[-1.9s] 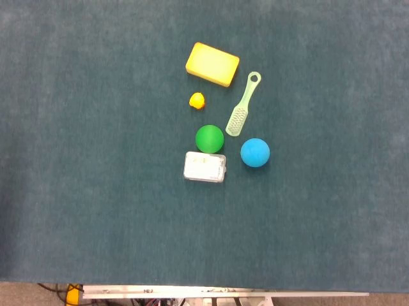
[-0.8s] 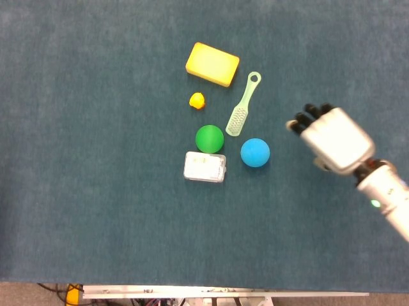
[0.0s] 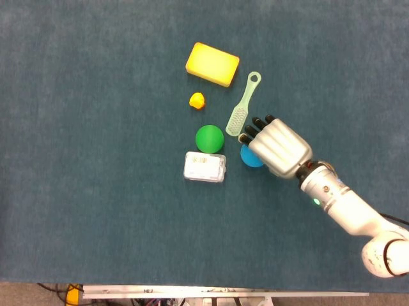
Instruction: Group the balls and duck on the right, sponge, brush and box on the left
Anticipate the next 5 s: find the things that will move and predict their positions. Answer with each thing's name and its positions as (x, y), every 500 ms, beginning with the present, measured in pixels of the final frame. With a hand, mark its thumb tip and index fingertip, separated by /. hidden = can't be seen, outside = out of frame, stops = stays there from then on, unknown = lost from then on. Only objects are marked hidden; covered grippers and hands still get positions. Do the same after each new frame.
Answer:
blue ball: (255, 152) (255, 152) (261, 151) (292, 129) (300, 121) hidden (300, 120) stops
green ball: (210, 139) (210, 139) (210, 139) (210, 139) (210, 139) (210, 139) (210, 139) (210, 139) (211, 139) (220, 137) (247, 119)
right robot hand: (270, 170)/(240, 138) (263, 170)/(235, 145) (268, 167)/(238, 141) (293, 147)/(269, 114) (300, 139)/(278, 105) (291, 145)/(264, 104) (257, 152)/(220, 114) (228, 150)/(196, 120) (221, 155)/(189, 125) (224, 154)/(196, 124) (252, 136)/(224, 101)

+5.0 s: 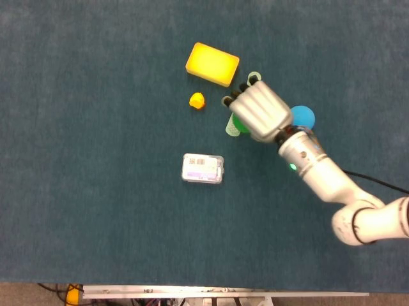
blue ball: (300, 120) (300, 120) (300, 120) (301, 118) (306, 113) (305, 117) stops
green ball: (247, 119) (274, 137) (293, 146) (288, 145) stops
left robot hand: outside outside outside outside outside outside outside (54, 192)/(68, 142) (89, 193)/(114, 149) (145, 206)/(168, 164) (179, 214)/(204, 175)
right robot hand: (252, 136)/(224, 101) (281, 154)/(252, 121) (300, 161)/(271, 133) (297, 161)/(267, 134) (294, 162)/(261, 131) (287, 166)/(253, 132) (267, 175)/(228, 144) (295, 154)/(257, 116) (328, 142)/(296, 98) (343, 134)/(316, 86) (349, 129)/(324, 82)

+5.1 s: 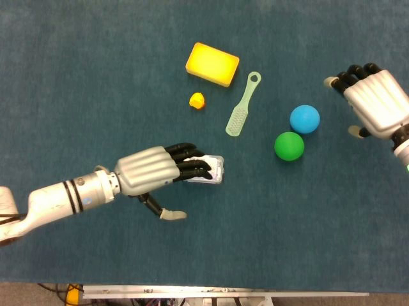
clear plastic box with label: (203, 168) (203, 168) (203, 168) (192, 170) (163, 173) (154, 178) stops
left robot hand: (185, 215)/(211, 177) (199, 210)/(220, 177) (204, 209)/(223, 178) (197, 208)/(215, 178) (164, 192)/(177, 161) (142, 168)/(154, 134) (128, 152)/(144, 113) (143, 136)/(157, 99) (176, 115)/(177, 95) (189, 120)/(188, 101) (204, 129)/(206, 112)
right robot hand: (350, 129)/(325, 82) (353, 128)/(331, 80) (355, 128)/(333, 80) (355, 128)/(333, 80) (354, 129)/(332, 81) (353, 129)/(332, 80) (349, 126)/(328, 79) (352, 124)/(333, 77) (363, 124)/(344, 76) (368, 123)/(351, 75) (372, 124)/(355, 76)

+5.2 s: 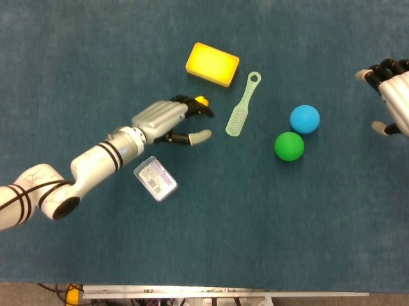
left robot hand: (210, 133)/(213, 116) (178, 130)/(182, 103) (115, 123)/(114, 83) (80, 136)/(76, 90) (65, 147)/(60, 100) (58, 150)/(53, 103) (56, 152)/(51, 105) (58, 153)/(54, 106) (60, 155)/(56, 108) (58, 157)/(55, 110) (55, 156)/(51, 110)
right robot hand: (373, 125)/(357, 76) (351, 126)/(329, 79) (300, 128)/(270, 90) (256, 126)/(226, 94) (224, 122)/(197, 94) (210, 119)/(182, 94) (204, 121)/(177, 99) (208, 130)/(182, 112) (212, 133)/(186, 115) (208, 128)/(183, 110) (203, 122)/(182, 106)

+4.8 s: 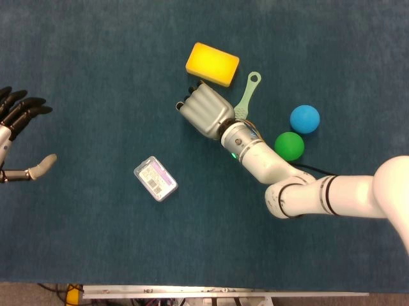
small yellow duck: hidden hidden hidden hidden (247, 109) (291, 96) (318, 105) (312, 132) (303, 158) (292, 179) (286, 180)
left robot hand: (55, 156)/(51, 110) (54, 156)/(51, 110) (54, 156)/(50, 110) (55, 157)/(52, 110) (64, 159)/(61, 112) (74, 161)/(73, 114) (77, 161)/(77, 114) (78, 161)/(77, 115) (82, 161)/(82, 115) stops
right robot hand: (204, 124)/(178, 106) (202, 120)/(187, 106) (204, 122)/(191, 109) (216, 124)/(201, 109) (254, 122)/(234, 99) (295, 108)/(279, 85) (321, 117)/(305, 93) (317, 144)/(298, 123) (310, 170)/(290, 152) (304, 177)/(277, 155) (298, 160)/(271, 133)

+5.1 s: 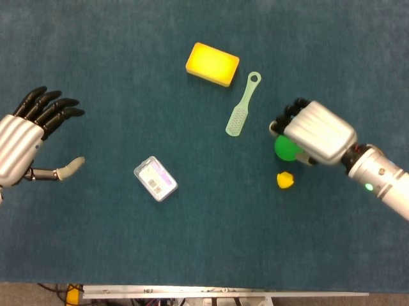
pale green brush: (243, 105) (243, 105) (243, 105) (243, 105) (241, 105) (238, 105) (235, 106) (229, 105) (229, 105) (228, 105) (225, 106)
left robot hand: (83, 159)/(84, 112) (84, 161)/(85, 114) (72, 166)/(70, 118) (69, 165)/(67, 118) (60, 163)/(57, 115) (56, 162)/(52, 114) (55, 161)/(51, 113) (55, 161)/(50, 113) (59, 162)/(56, 114) (55, 161)/(52, 113) (52, 161)/(48, 113)
right robot hand: (297, 156)/(271, 128) (296, 132)/(271, 97) (267, 141)/(240, 92) (263, 146)/(238, 101) (246, 147)/(220, 100) (238, 149)/(212, 101) (238, 149)/(211, 101) (233, 141)/(209, 92) (247, 136)/(238, 92) (239, 145)/(229, 101) (231, 147)/(221, 103)

